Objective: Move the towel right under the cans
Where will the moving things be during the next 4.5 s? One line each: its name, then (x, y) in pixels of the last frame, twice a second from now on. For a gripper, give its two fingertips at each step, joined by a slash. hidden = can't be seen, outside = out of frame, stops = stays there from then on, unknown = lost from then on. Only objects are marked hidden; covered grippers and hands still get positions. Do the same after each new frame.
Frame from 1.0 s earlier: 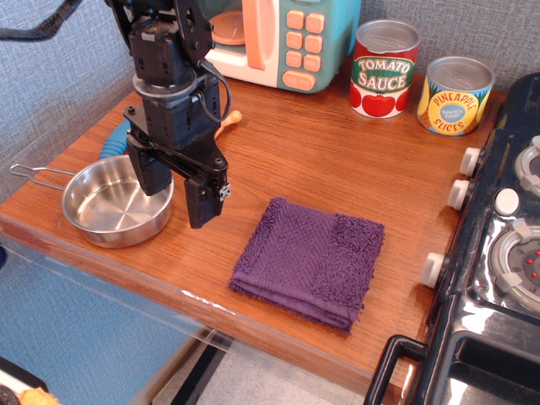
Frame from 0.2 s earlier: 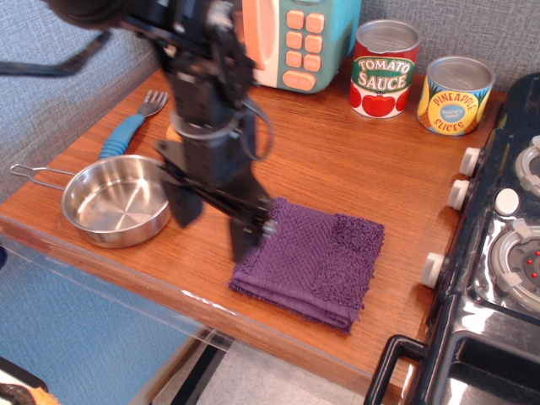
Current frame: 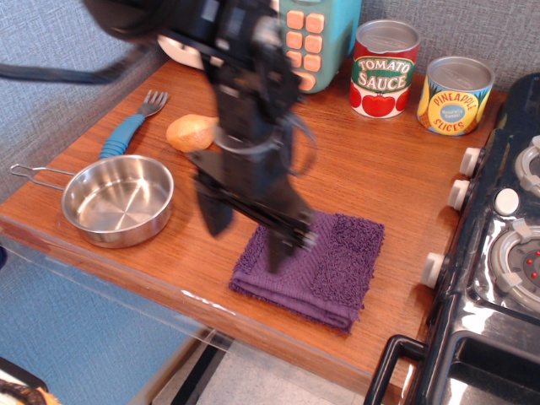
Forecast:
purple towel: (309, 262) (309, 261) (309, 260) (321, 245) (364, 192) (379, 168) (386, 157) stops
black robot gripper: (218, 233)/(276, 271) (247, 246)/(307, 277) (277, 258)/(337, 283) (290, 243)/(348, 271) (334, 194)/(391, 214) (351, 167)/(405, 186) (358, 156)/(412, 172) (321, 131)/(379, 144) (253, 132)/(310, 146) (220, 163)/(275, 182)

